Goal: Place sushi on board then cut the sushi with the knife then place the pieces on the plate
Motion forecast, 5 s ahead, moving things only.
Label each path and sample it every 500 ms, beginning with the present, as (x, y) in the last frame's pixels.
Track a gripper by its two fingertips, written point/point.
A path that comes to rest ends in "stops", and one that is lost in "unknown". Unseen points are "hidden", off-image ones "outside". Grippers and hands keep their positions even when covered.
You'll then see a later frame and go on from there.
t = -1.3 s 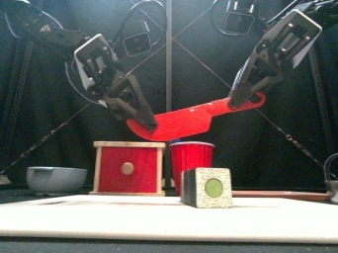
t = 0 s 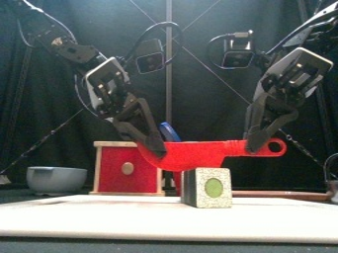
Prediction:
red plastic knife: (206, 154) (210, 165) (210, 178) (204, 166) (203, 147) (207, 147) (208, 153) (210, 170) (212, 174) (210, 152) (211, 143)
left gripper: (163, 156)/(159, 153) (165, 165)/(161, 163) (165, 178)/(161, 175) (163, 173)/(159, 170) (160, 155)/(157, 153) (162, 155)/(158, 152) (162, 160)/(158, 157) (162, 175)/(158, 172) (161, 178)/(158, 175) (159, 156)/(156, 154) (158, 148)/(155, 146)
right gripper: (250, 152)/(247, 148) (253, 167)/(250, 162) (252, 180)/(248, 176) (243, 160)/(240, 156) (246, 139)/(243, 136) (252, 139)/(249, 136) (254, 145)/(250, 142) (259, 165)/(254, 161) (262, 171)/(257, 167) (260, 148)/(256, 145) (264, 138)/(260, 135)

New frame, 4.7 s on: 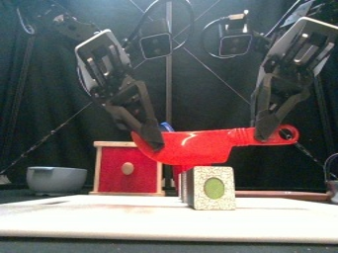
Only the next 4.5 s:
red plastic knife: (209, 145) (212, 142) (213, 145) (214, 149) (215, 153) (219, 173) (224, 176) (257, 159) (300, 137) (330, 121)
toy sushi piece: (212, 188) (212, 188) (212, 188) (212, 188) (212, 188) (214, 188) (221, 189) stops
left gripper: (159, 149)/(156, 147) (158, 147)/(155, 145) (158, 151)/(155, 148) (159, 155)/(155, 152) (159, 158)/(156, 156) (159, 179)/(155, 175) (158, 183)/(155, 179) (155, 156)/(154, 158) (151, 120)/(153, 131) (148, 95)/(153, 111)
right gripper: (260, 140)/(256, 137) (267, 137)/(262, 134) (270, 139)/(265, 136) (272, 144)/(266, 140) (273, 148)/(267, 144) (281, 169)/(274, 165) (293, 172)/(285, 168) outside outside outside

